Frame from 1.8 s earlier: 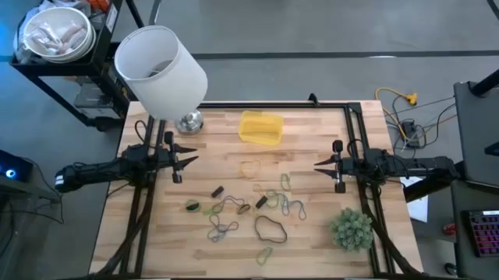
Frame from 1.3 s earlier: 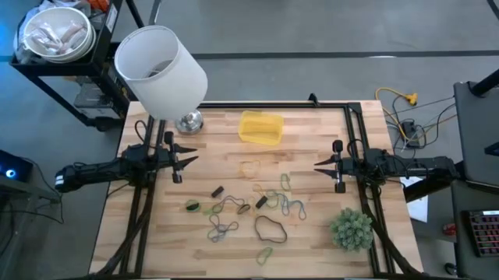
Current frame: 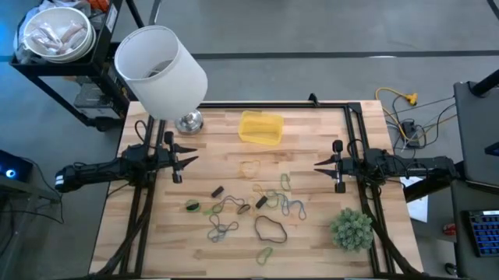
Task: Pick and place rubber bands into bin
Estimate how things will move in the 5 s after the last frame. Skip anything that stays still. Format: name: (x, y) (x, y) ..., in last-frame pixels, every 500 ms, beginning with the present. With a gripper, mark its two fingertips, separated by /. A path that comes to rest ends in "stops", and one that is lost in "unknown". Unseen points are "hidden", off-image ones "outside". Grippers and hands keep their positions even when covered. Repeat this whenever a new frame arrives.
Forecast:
robot's left gripper: (198, 152)/(199, 157) (198, 152)/(199, 157) (198, 152)/(199, 157) (198, 152)/(199, 157) (198, 152)/(199, 157) (198, 152)/(199, 157) (198, 152)/(199, 156) (200, 153)/(201, 157) (205, 174)/(204, 179) (220, 177)/(218, 182) (225, 165)/(223, 171)

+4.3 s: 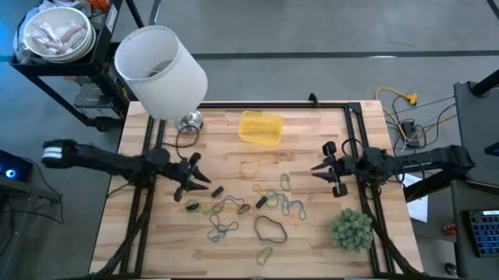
robot's left gripper: (212, 182)/(210, 187) (228, 172)/(226, 178) (212, 155)/(209, 161) (208, 155)/(206, 161) (217, 169)/(216, 175) (220, 200)/(219, 207) (221, 205)/(220, 211) (213, 202)/(214, 207) (215, 202)/(216, 207) (217, 192)/(218, 197) (219, 191)/(220, 196)
robot's right gripper: (311, 174)/(310, 170) (316, 173)/(315, 169) (308, 162)/(308, 158) (295, 154)/(295, 150) (282, 169)/(281, 165) (286, 176)/(286, 172) (291, 188)/(291, 184) (289, 189)/(289, 186) stops

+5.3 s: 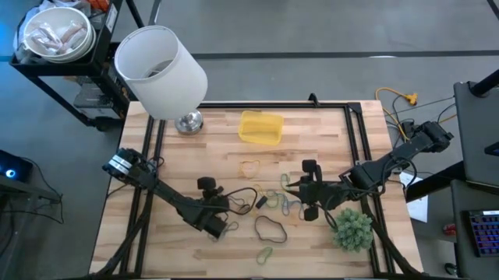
small black block: (218, 191) (217, 191) (217, 191) (227, 180) (240, 166) (253, 152) hidden hidden (261, 135) stops
robot's left gripper: (219, 191)/(220, 196) (217, 189)/(217, 193) (217, 187)/(217, 190) (220, 187)/(220, 187) (232, 168)/(232, 168) (253, 147)/(253, 147) (252, 125)/(252, 125) (253, 122)/(253, 122) (252, 120)/(254, 124) (239, 139)/(239, 145) (216, 177)/(216, 182)
robot's right gripper: (287, 190)/(287, 187) (287, 190)/(286, 187) (287, 190)/(287, 187) (287, 190)/(287, 187) (287, 190)/(287, 187) (287, 190)/(287, 187) (287, 190)/(287, 187) (287, 190)/(287, 187) (287, 190)/(287, 187) (290, 191)/(290, 188) (276, 206)/(275, 203)

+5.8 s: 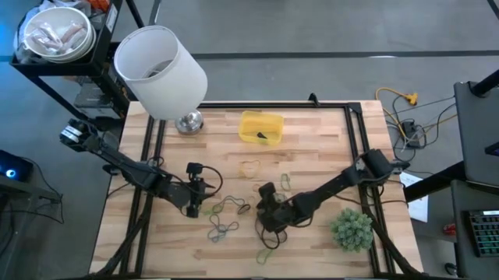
small black block: (261, 202) (261, 202) (261, 202) (261, 202) (261, 202) (260, 192) (258, 176) (258, 155) (263, 127) hidden (260, 135)
robot's right gripper: (262, 204)/(261, 202) (263, 205)/(263, 202) (266, 201)/(265, 198) (264, 202)/(264, 199) (263, 200)/(263, 197) (262, 199)/(261, 198) (259, 191)/(259, 191) (262, 147)/(262, 147) (267, 124)/(267, 124) stops

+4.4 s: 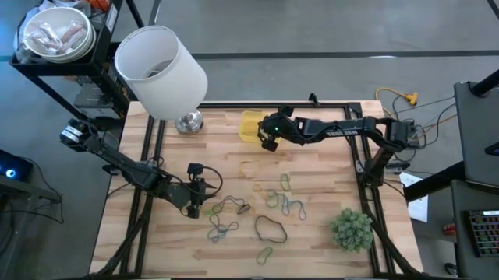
small black block: hidden hidden hidden hidden hidden hidden (205, 201) hidden (230, 176) (241, 146) (255, 128)
green rubber band: (193, 205) (193, 205) (193, 205) (193, 205) (193, 205) (193, 205) (204, 203) hidden hidden (215, 202) (215, 202)
robot's left gripper: (216, 189)/(216, 194) (216, 189)/(215, 194) (212, 190)/(211, 195) (198, 197)/(198, 202) (194, 204)/(194, 209) (192, 207)/(192, 210) (205, 203)/(205, 203) (200, 202)/(200, 202) (225, 179)/(226, 180) (239, 144)/(240, 145) (253, 128)/(253, 128)
robot's right gripper: (267, 123)/(267, 123) (266, 125)/(268, 121) (264, 134)/(266, 130) (260, 173)/(260, 169) (261, 188)/(261, 185) (261, 188)/(261, 185) (261, 188)/(261, 185) (261, 188)/(261, 185) (261, 188)/(261, 185) (271, 173)/(271, 170) (288, 173)/(288, 170)

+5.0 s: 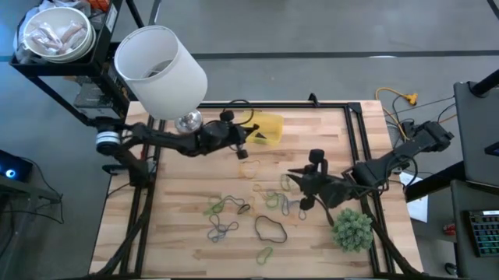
small black block: (255, 128) (261, 124) (264, 127) (267, 131) stops
robot's left gripper: (253, 128)/(253, 128) (258, 124)/(259, 125) (257, 122)/(259, 126) (252, 131)/(253, 137) (242, 163)/(242, 169) (226, 187)/(225, 193) (224, 192)/(223, 199) stops
robot's right gripper: (288, 173)/(288, 170) (289, 174)/(289, 171) (289, 174)/(289, 171) (290, 176)/(290, 173) (283, 186)/(284, 183) (269, 209)/(269, 207) (259, 219)/(258, 217) (260, 219)/(258, 213) (262, 218)/(260, 211) (262, 215)/(261, 212) (258, 214)/(258, 214)

